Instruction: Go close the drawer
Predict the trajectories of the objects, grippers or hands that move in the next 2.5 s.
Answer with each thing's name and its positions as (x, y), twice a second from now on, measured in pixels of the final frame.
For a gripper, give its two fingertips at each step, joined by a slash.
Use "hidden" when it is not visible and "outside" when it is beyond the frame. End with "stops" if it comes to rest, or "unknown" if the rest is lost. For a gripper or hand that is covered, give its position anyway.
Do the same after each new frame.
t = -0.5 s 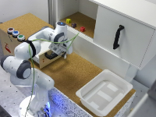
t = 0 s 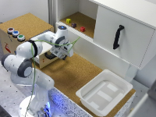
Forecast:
wooden drawer with black handle: (44, 51) (44, 51) (41, 49) (37, 46) (33, 43) (31, 41)
gripper: (66, 56)/(63, 54) (62, 54)/(62, 54) (58, 51)/(58, 51) (54, 48)/(54, 48) (49, 45)/(49, 45) (47, 41)/(47, 41)

